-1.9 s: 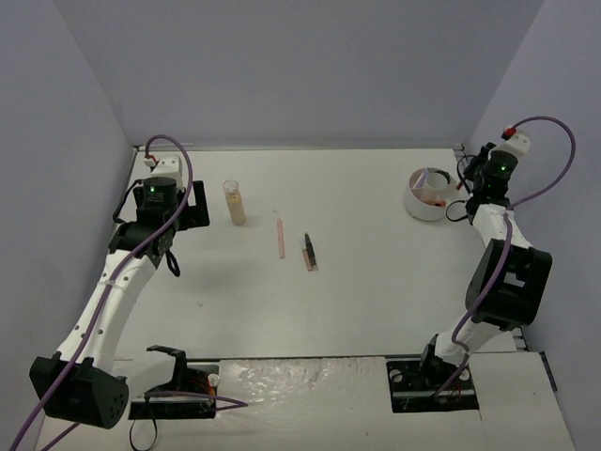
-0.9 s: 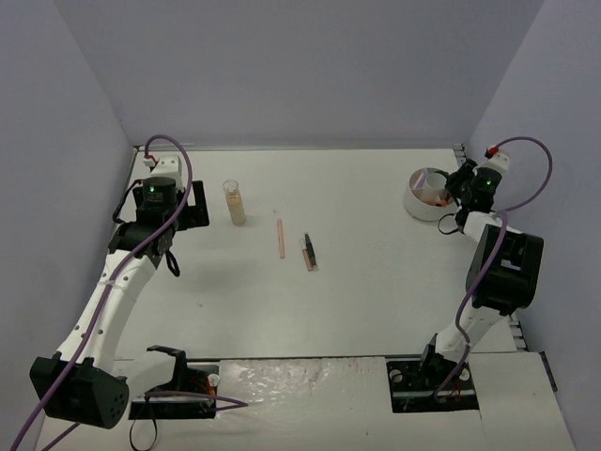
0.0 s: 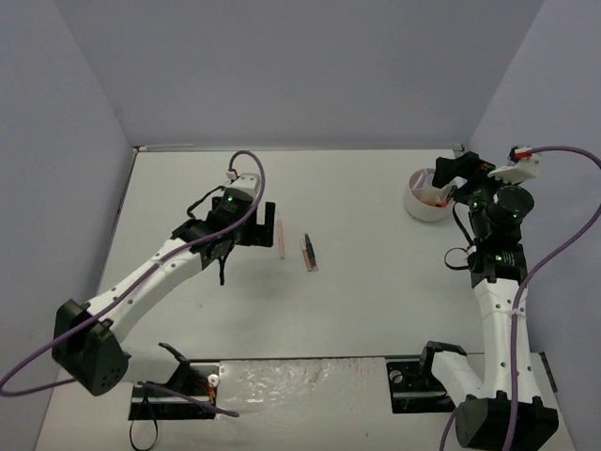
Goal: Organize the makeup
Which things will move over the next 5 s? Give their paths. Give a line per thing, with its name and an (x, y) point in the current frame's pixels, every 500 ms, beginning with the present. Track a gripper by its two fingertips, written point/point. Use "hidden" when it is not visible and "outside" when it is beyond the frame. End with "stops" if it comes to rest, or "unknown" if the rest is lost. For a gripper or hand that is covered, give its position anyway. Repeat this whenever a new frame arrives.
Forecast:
slim pink makeup pencil: (281, 239) hidden hidden hidden hidden (334, 224) (336, 220) (343, 212) (350, 212) (387, 202) (425, 192)
robot's left gripper: (236, 228)/(270, 232) (263, 237)/(291, 242) (272, 249)/(288, 251) (280, 249)/(283, 250) (299, 235)/(303, 236) (331, 230)/(334, 232) (334, 225)/(337, 228) (340, 218)/(343, 221) (348, 219)/(351, 222) (329, 212)/(356, 228) (268, 228)/(301, 232)
robot's right gripper: (440, 158)/(474, 171) (406, 185)/(440, 192) (394, 196)/(427, 200) (389, 202)/(421, 203) (360, 204)/(385, 200) (325, 203)/(344, 198) (338, 192)/(359, 187) (348, 189)/(369, 186) (351, 191)/(356, 190) (374, 185)/(378, 185) (448, 169)/(452, 170)

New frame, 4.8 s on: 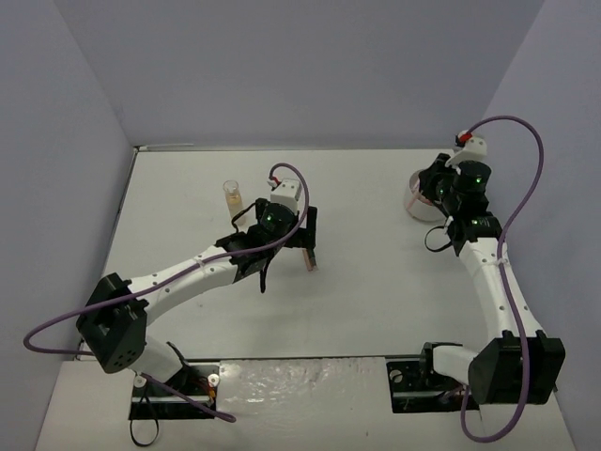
slim pink makeup pencil: (415, 194) (444, 190) (460, 189) (453, 189) (448, 183) (446, 181) (444, 180) (443, 179) hidden hidden hidden
robot's left gripper: (281, 222)/(314, 229) (254, 233)/(287, 234) (257, 235)/(290, 236) (259, 234)/(291, 235) (263, 237)/(295, 237) (264, 243)/(295, 241) (283, 251)/(310, 249) (307, 253)/(316, 253) (303, 257)/(309, 256) stops
robot's right gripper: (424, 173)/(429, 174) (476, 168)/(480, 170) (473, 166)/(477, 168) (462, 172)/(466, 174) (456, 168)/(470, 173) (447, 146)/(476, 156) (415, 172)/(447, 179) (389, 189)/(421, 192) (385, 193)/(418, 194) stops

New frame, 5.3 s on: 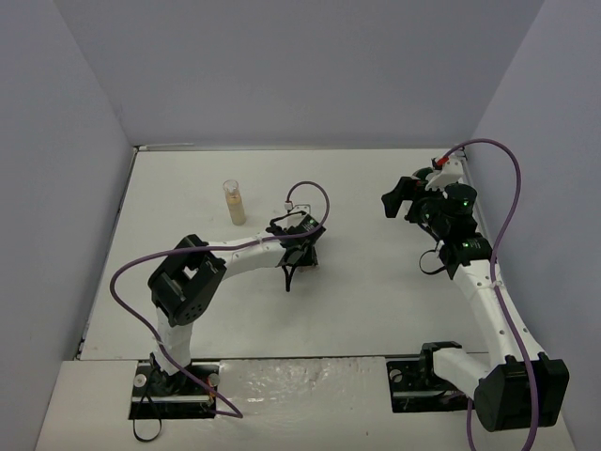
peach makeup tube with silver cap: (303, 256) hidden hidden (316, 208) (338, 207) (342, 209) (405, 180) (432, 179) (452, 182) (456, 186) (452, 189)
robot's left gripper: (299, 260)/(305, 260) (294, 262)/(302, 262) (290, 264)/(294, 264) (314, 218)/(317, 220) (334, 218)/(337, 221) (333, 219)/(341, 225) (290, 196)/(321, 210) (238, 217)/(270, 224) (234, 217)/(267, 225) stops
robot's right gripper: (383, 196)/(416, 197) (383, 196)/(416, 197) (379, 198)/(411, 197) (343, 202)/(366, 196) (331, 199)/(347, 195) (337, 198)/(340, 198) (410, 161)/(415, 162) (459, 148)/(464, 149) (466, 159)/(470, 160) (458, 168)/(463, 169) (453, 173)/(460, 175)

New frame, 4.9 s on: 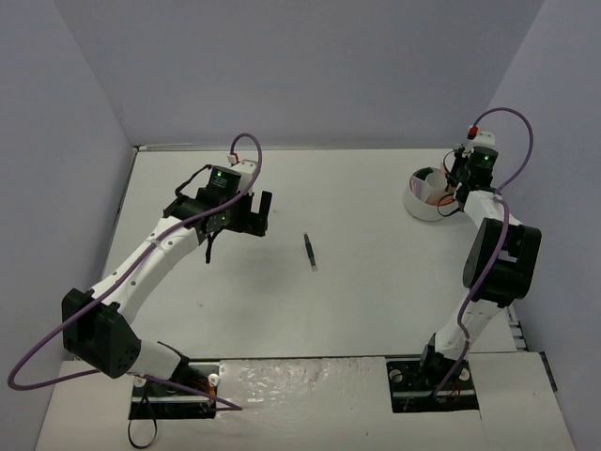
black makeup pen: (310, 252) (310, 252) (310, 252) (310, 252) (310, 252) (310, 252) hidden hidden hidden (364, 216) (372, 208)
robot's left gripper: (233, 218)/(266, 226) (233, 218)/(266, 226) (237, 222)/(270, 229) (241, 225)/(275, 228) (282, 247)/(314, 248) (296, 255)/(315, 256) (307, 257)/(310, 257) (310, 246)/(314, 248) (350, 230)/(354, 233) (355, 226)/(359, 229) (357, 217)/(369, 227)
robot's right gripper: (455, 172)/(460, 173) (445, 170)/(467, 174) (425, 144)/(462, 149) (363, 207)/(396, 206) (385, 202)/(419, 208) (383, 212)/(417, 218) (383, 214)/(416, 219) (365, 215)/(393, 218) (354, 207)/(376, 209) (358, 207)/(369, 208) (364, 208)/(368, 208)

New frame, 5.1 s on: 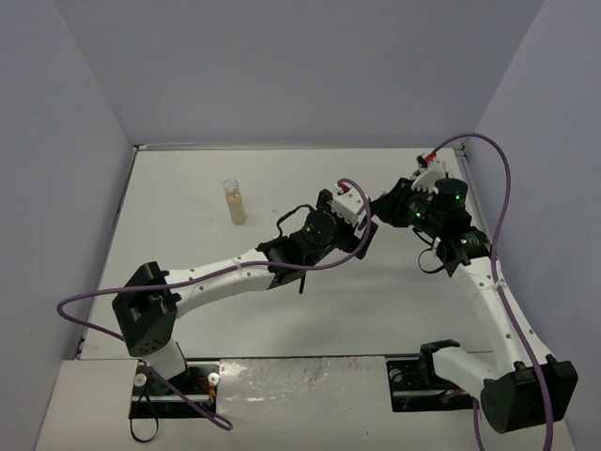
black makeup pen: (374, 206) (424, 178) (465, 166) (454, 176) (453, 181) (450, 182) (448, 183) (447, 182) (447, 182) hidden hidden
robot's left gripper: (343, 211)/(373, 232) (261, 193)/(296, 201) (185, 202)/(223, 201) (183, 204)/(221, 205) (183, 204)/(221, 205) (184, 204)/(221, 205) (184, 204)/(222, 205) (188, 206)/(225, 207) (204, 220)/(237, 223) (219, 215)/(248, 218) (227, 208)/(251, 212)
robot's right gripper: (371, 204)/(376, 205) (440, 156)/(446, 158) (468, 155)/(473, 156) (459, 162)/(464, 163) (456, 173)/(461, 174) (452, 177)/(457, 178) (447, 178)/(460, 181) (454, 155)/(475, 160) (426, 153)/(461, 158) (388, 175)/(423, 170) (386, 179)/(421, 172)

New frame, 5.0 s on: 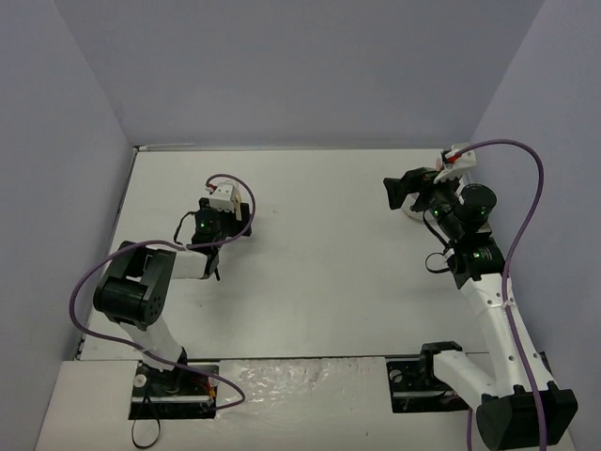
beige foundation bottle with clear cap: (235, 203) (236, 205) (244, 212) (266, 216) (295, 220) (309, 223) (311, 222) (314, 220) (358, 191) (417, 160) (432, 159)
robot's left gripper: (225, 211)/(250, 214) (235, 206)/(246, 207) (239, 209)/(251, 212) (278, 198)/(287, 206) (305, 221)/(310, 232) (312, 228)/(316, 240) (313, 226)/(317, 238) (313, 225)/(317, 237) (266, 205)/(293, 224) (175, 217)/(212, 217) (165, 224)/(203, 223)
robot's right gripper: (386, 179)/(421, 171) (385, 180)/(420, 173) (381, 185)/(416, 177) (331, 219)/(353, 196) (309, 220)/(327, 193) (300, 220)/(316, 193) (299, 220)/(310, 201) (300, 217)/(308, 205) (338, 185)/(350, 177) (419, 145)/(434, 144) (433, 142)/(448, 142)

